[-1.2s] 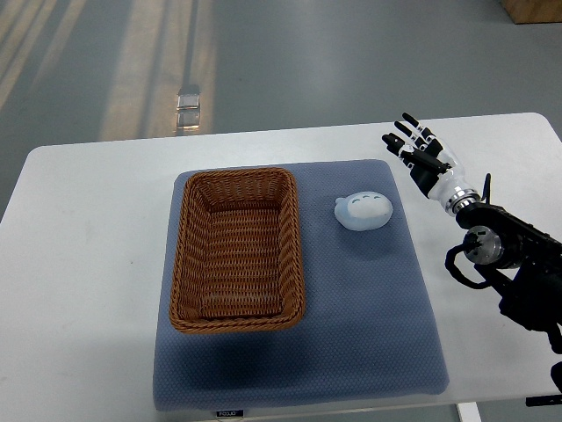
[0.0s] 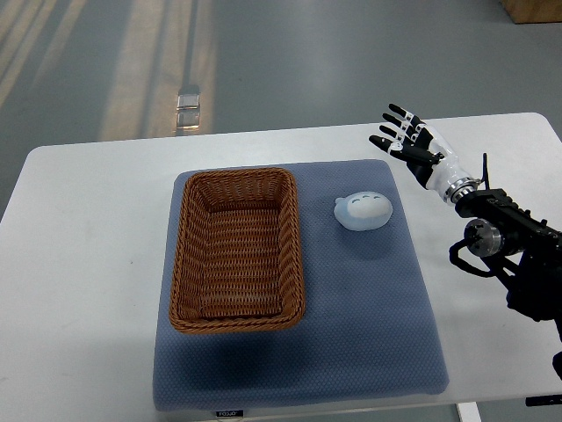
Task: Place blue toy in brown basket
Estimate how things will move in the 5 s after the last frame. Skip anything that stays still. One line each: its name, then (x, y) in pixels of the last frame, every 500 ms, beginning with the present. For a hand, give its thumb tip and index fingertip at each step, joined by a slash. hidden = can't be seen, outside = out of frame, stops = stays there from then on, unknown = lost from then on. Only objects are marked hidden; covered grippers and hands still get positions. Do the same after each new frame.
light blue plush toy: (364, 211) (364, 211) (364, 211) (364, 211) (363, 211) (358, 195) (351, 175) (317, 181) (263, 206) (248, 229) (254, 239)
white and black robot hand: (371, 139)/(391, 105) (352, 168)/(358, 117) (353, 190)/(345, 127) (358, 219)/(339, 159) (363, 229)/(341, 172) (356, 209)/(338, 165) (346, 183)/(333, 155) (313, 185)/(297, 153) (264, 206)/(240, 155) (282, 189)/(275, 132) (332, 152)/(354, 100)

